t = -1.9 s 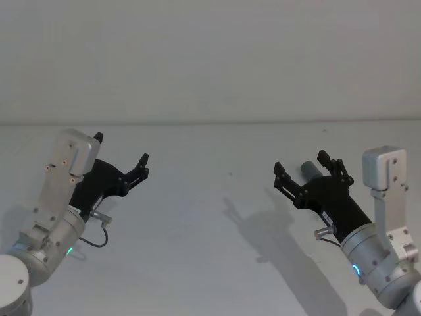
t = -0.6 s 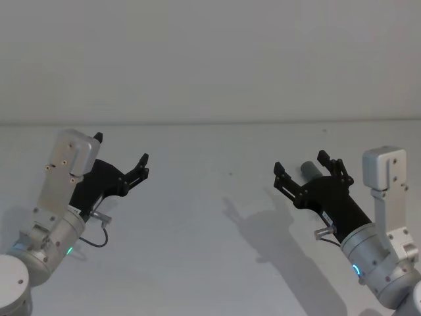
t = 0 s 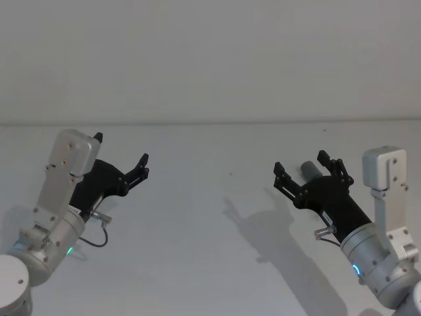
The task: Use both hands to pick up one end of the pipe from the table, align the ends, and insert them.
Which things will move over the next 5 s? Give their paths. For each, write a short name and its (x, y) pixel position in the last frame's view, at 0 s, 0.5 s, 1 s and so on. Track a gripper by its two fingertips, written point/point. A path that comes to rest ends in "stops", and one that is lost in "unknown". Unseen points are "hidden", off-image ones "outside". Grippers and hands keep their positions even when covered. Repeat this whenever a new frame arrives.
robot's right gripper: (277, 165)/(319, 153) (277, 165)/(320, 152) (289, 158)/(332, 147) (308, 156)/(350, 148) (314, 169)/(355, 160) (307, 174)/(346, 162) (298, 167)/(336, 156) (292, 165)/(329, 154) (297, 168)/(333, 159) (299, 175)/(334, 167) (301, 180)/(335, 173)

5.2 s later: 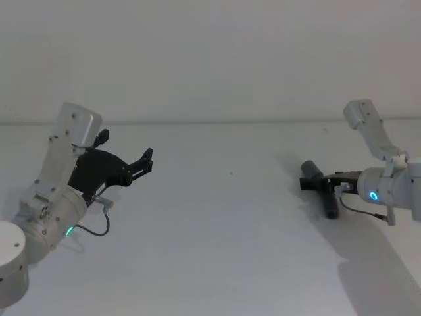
robot's left gripper: (108, 132)/(149, 152) (108, 132)/(149, 152) (108, 132)/(149, 152) (108, 132)/(149, 152) (108, 132)/(149, 152) (107, 127)/(149, 146) (80, 120)/(124, 138) (45, 141)/(90, 155) (29, 154)/(73, 164) (31, 164)/(73, 172) (37, 167)/(77, 177)
robot's right gripper: (302, 181)/(336, 174) (303, 182)/(337, 176) (307, 182)/(335, 177) (316, 181)/(327, 179) stops

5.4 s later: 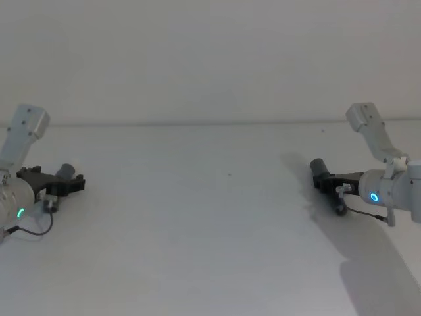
robot's left gripper: (40, 168)/(80, 178) (42, 174)/(81, 183) (42, 178)/(81, 186) (43, 181)/(79, 189) (44, 182)/(78, 190) (46, 184)/(76, 190) (48, 184)/(75, 190) (49, 185)/(73, 190) (51, 186)/(70, 190) (53, 185)/(68, 188) (51, 180)/(65, 184)

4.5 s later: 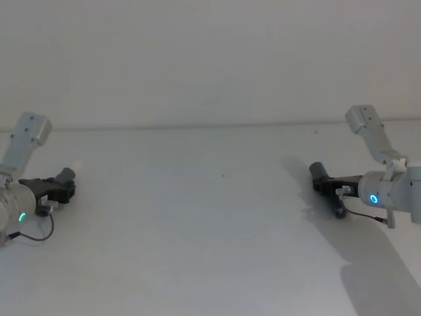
gray corrugated pipe: (328, 190) (328, 188) (329, 187) (326, 183) (321, 176) (319, 155) (318, 138) (314, 131) (309, 130) (297, 132) (280, 134)
gray pipe with white connector: (59, 187) (60, 178) (62, 169) (71, 162) (84, 155) (92, 154) (101, 148) (113, 140) (126, 134) (136, 132) (143, 135)
robot's left gripper: (53, 185)/(68, 188) (51, 180)/(65, 184) (55, 166)/(68, 170) (69, 150)/(82, 155) (88, 145)/(99, 153) (97, 145)/(106, 156) (108, 138)/(116, 151) (120, 128)/(127, 142) (133, 123)/(137, 138) (146, 122)/(149, 138) (154, 124)/(158, 141)
robot's right gripper: (316, 182)/(326, 180) (316, 181)/(326, 179) (317, 180)/(327, 178) (316, 181)/(326, 180) (308, 173)/(317, 169) (303, 147)/(312, 141) (301, 133)/(308, 123) (300, 128)/(304, 117) (292, 131)/(294, 120) (278, 133)/(279, 120) (260, 136)/(261, 123)

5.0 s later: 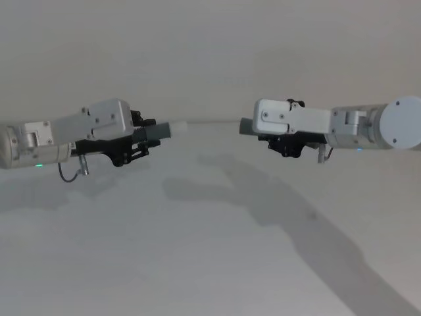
gray corrugated pipe: (280, 134) (272, 139) (270, 142) (268, 143) (263, 145) (260, 149) (265, 153) (272, 152) (272, 151) (265, 143) (262, 141)
gray pipe with white connector: (143, 135) (145, 136) (147, 139) (148, 145) (150, 151) (154, 157) stops
robot's left gripper: (154, 124)/(158, 141) (157, 124)/(160, 141) (159, 128)/(162, 145) (158, 133)/(161, 150) (159, 142)/(162, 158) (164, 151)/(166, 165) (166, 153)/(167, 166) stops
robot's right gripper: (260, 136)/(261, 123) (252, 144)/(253, 131) (251, 147)/(251, 133) (249, 149)/(249, 135) (242, 149)/(242, 135) (238, 155)/(238, 141) (247, 157)/(247, 143) (256, 155)/(254, 141) (254, 160)/(252, 146) (245, 149)/(243, 135) (242, 148)/(239, 134)

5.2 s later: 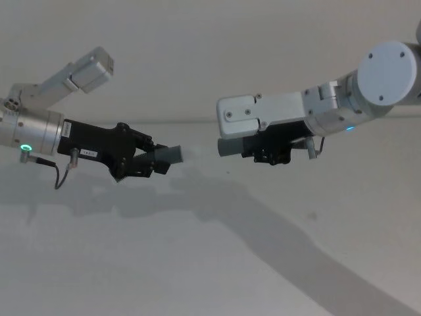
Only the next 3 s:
gray corrugated pipe: (263, 144) (261, 144) (251, 141) (244, 142) (242, 144) (240, 145) (238, 146)
robot's right gripper: (244, 152)/(241, 138) (243, 155)/(240, 141) (232, 151)/(229, 136) (226, 154)/(222, 140) (222, 157)/(219, 143) stops

